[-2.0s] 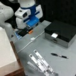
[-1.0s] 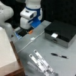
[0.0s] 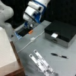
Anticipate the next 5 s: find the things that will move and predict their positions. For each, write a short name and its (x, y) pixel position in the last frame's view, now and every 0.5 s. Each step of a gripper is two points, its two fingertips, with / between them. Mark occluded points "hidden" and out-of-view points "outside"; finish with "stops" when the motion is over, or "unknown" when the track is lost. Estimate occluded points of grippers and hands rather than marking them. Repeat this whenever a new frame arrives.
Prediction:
white spiral notebook: (3, 49) (3, 49) (3, 49) (3, 49) (3, 49) (3, 49) (3, 49) (3, 49) (4, 49) (11, 44) (20, 41)
gripper: (25, 28)/(30, 29) (22, 28)/(25, 31) (19, 29)/(21, 33) (13, 31)/(14, 34) (4, 36)/(6, 39) outside/(2, 41) (1, 35)/(4, 38) (1, 38)/(2, 39) (2, 39)/(3, 39) (14, 34)/(14, 34) (25, 29)/(25, 30)

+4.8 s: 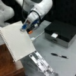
white spiral notebook: (18, 40) (23, 41) (29, 42) (31, 45) (32, 49) (33, 52) (34, 54) (34, 55) (36, 56) (38, 56) (38, 57)
gripper: (21, 31)/(21, 31) (31, 28)/(30, 29) (33, 31)/(32, 31) (32, 37)/(32, 37) (33, 39)/(33, 40) (34, 44)/(34, 44) (34, 46)/(34, 46) (34, 46)/(34, 46) (36, 46)/(36, 47) (38, 48)/(38, 48) (38, 48)/(38, 48)

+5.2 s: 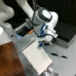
white spiral notebook: (38, 57) (41, 65) (42, 67) stops
gripper: (38, 48)/(38, 48) (39, 48)/(36, 48) (40, 47)/(35, 48) (37, 43)/(35, 44) (34, 40)/(36, 40) (32, 38)/(38, 35) (31, 36)/(38, 32) (30, 36)/(37, 32) (26, 35)/(33, 30) (25, 34)/(32, 29) (27, 35)/(33, 30)

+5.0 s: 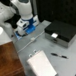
gripper: (27, 35)/(33, 30) (26, 35)/(33, 31) (27, 35)/(30, 32) (28, 34)/(28, 34) (28, 35)/(28, 35) (30, 36)/(30, 36) (30, 37)/(30, 37) (30, 38)/(30, 37) (30, 38)/(30, 38) (31, 39)/(31, 39) (31, 40)/(31, 40)

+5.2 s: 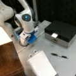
gripper: (31, 40)/(31, 40) (31, 41)/(31, 41) (31, 37)/(31, 37) (31, 35)/(31, 35) (30, 32)/(30, 32) (28, 34)/(32, 31) (31, 35)/(37, 29) (39, 36)/(46, 29) (46, 37)/(52, 29) (50, 39)/(56, 31) (52, 40)/(57, 31)

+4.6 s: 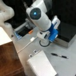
black box lid with white tab: (62, 31) (62, 31) (62, 31) (62, 31) (62, 31) (62, 31) (62, 31) (62, 31) (62, 31) (62, 31) (63, 29)
gripper: (51, 39)/(56, 31) (52, 39)/(57, 31) (52, 39)/(56, 31) (51, 39)/(55, 31) (51, 39)/(54, 30) (51, 40)/(54, 31) (52, 40)/(55, 31) (52, 39)/(55, 31) (54, 35)/(54, 33) (54, 34)/(55, 34) (55, 33)/(55, 32)

